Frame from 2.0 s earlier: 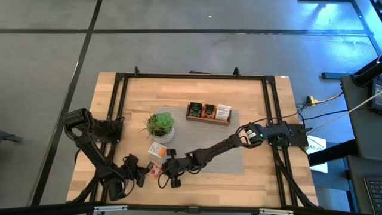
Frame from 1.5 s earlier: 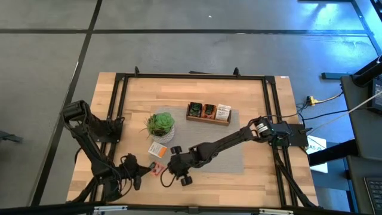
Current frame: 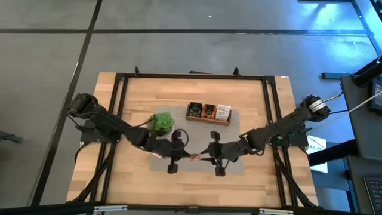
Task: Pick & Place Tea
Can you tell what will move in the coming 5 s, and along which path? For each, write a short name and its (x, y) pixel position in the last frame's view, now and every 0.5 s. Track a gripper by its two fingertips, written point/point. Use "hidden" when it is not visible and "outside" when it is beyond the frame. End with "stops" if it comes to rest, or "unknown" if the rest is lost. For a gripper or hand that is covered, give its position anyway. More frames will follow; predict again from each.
pink tea packet: (194, 158) (195, 154) (195, 151) (196, 151) (196, 150) (194, 150) (198, 145) (207, 133) (210, 119) (210, 115) (208, 116)
robot's right gripper: (201, 160)/(201, 155) (198, 153)/(198, 148) (197, 155)/(197, 143) (195, 155)/(195, 145) (195, 151)/(195, 148) (195, 149)/(195, 149) (200, 147)/(200, 147) (211, 129)/(211, 129) (210, 114)/(210, 114) stops

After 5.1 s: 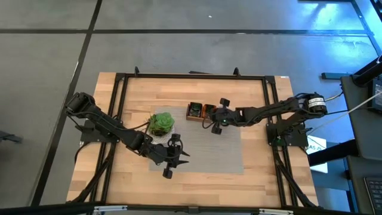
robot's left gripper: (190, 156)/(189, 161) (190, 156)/(189, 161) (187, 159)/(186, 164) (184, 162)/(183, 167) stops
robot's right gripper: (209, 114)/(210, 113) (210, 116)/(211, 112) (207, 114)/(210, 107) (207, 118)/(208, 110) (206, 113)/(208, 105) (209, 112)/(212, 106) (208, 112)/(209, 109) (210, 109)/(210, 109) (209, 111)/(209, 111) (211, 110)/(211, 110) (213, 109)/(213, 109)

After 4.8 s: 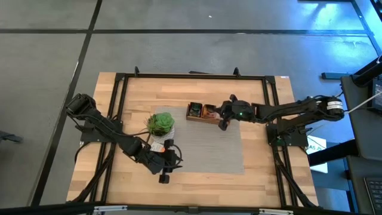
robot's left gripper: (183, 161)/(183, 166) (183, 161)/(183, 166) (183, 161)/(183, 166) (179, 159)/(179, 164) (166, 156)/(168, 160) (154, 154)/(157, 157) (147, 150)/(151, 152) (145, 149)/(149, 151) (146, 149)/(149, 151) stops
robot's right gripper: (214, 110)/(214, 110) (212, 112)/(212, 111) (212, 113)/(212, 112) (212, 111)/(214, 106) (206, 139)/(206, 133) (192, 144)/(192, 138) (177, 159)/(175, 153) (165, 155)/(165, 149) (166, 156)/(166, 152) (163, 152)/(163, 152) (161, 150)/(161, 150)

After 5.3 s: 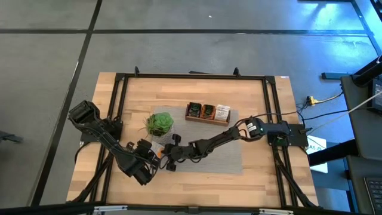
white and orange tea packet: (156, 149) (156, 149) (156, 149) (156, 149) (156, 149) (156, 149) (156, 149) (157, 150) (159, 155) (175, 160) (195, 164)
robot's left gripper: (149, 150)/(152, 152) (145, 146)/(149, 147) (142, 144)/(144, 146) (145, 145)/(147, 146) (148, 146)/(152, 148) (147, 148)/(153, 150) (150, 149)/(154, 151) (152, 150)/(153, 150) (153, 153)/(153, 153) (171, 161)/(171, 161) (192, 164)/(192, 164)
robot's right gripper: (163, 152)/(163, 152) (164, 152)/(164, 152) (165, 154)/(165, 153) (164, 154)/(164, 153) (164, 154)/(164, 154) (164, 154)/(164, 154) (164, 154)/(164, 154) (164, 154)/(164, 154) (168, 164)/(168, 163) (191, 161)/(191, 160) (207, 165)/(207, 164)

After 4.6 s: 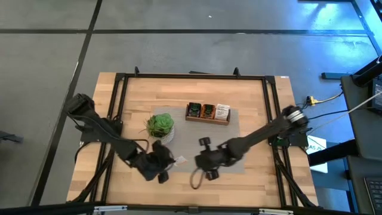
white and orange tea packet: (178, 161) (199, 165) (201, 163) (203, 162) (204, 161) (212, 149) (227, 119) (225, 114) (223, 114) stops
robot's left gripper: (175, 161)/(175, 161) (196, 165)/(196, 165) (199, 163)/(199, 163) (200, 163)/(200, 163) (202, 163)/(202, 164) (195, 157)/(195, 162) (196, 166)/(195, 171) (197, 167)/(196, 172) (197, 167)/(196, 172) (197, 167)/(196, 172) (196, 161)/(196, 166)
robot's right gripper: (197, 161)/(197, 159) (207, 165)/(206, 163) (205, 166)/(204, 159) (206, 164)/(206, 159) (206, 163)/(206, 162) (210, 152)/(210, 151) (224, 121)/(224, 121) (224, 114)/(224, 114) (224, 117)/(224, 116) (224, 118)/(224, 117) (223, 116)/(224, 113)

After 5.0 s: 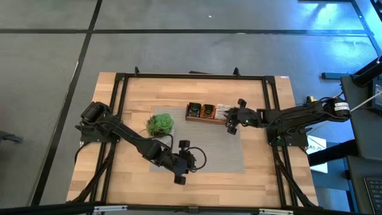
robot's left gripper: (196, 161)/(196, 166) (190, 149)/(190, 154) (158, 149)/(155, 153) (149, 146)/(146, 150) (144, 143)/(141, 147) (142, 148)/(138, 152) stops
robot's right gripper: (223, 116)/(224, 113) (225, 122)/(226, 118) (236, 138)/(235, 135) (236, 136)/(236, 132) (235, 132)/(235, 128) (239, 131)/(238, 127) (246, 128)/(245, 124) (241, 128)/(240, 124) stops

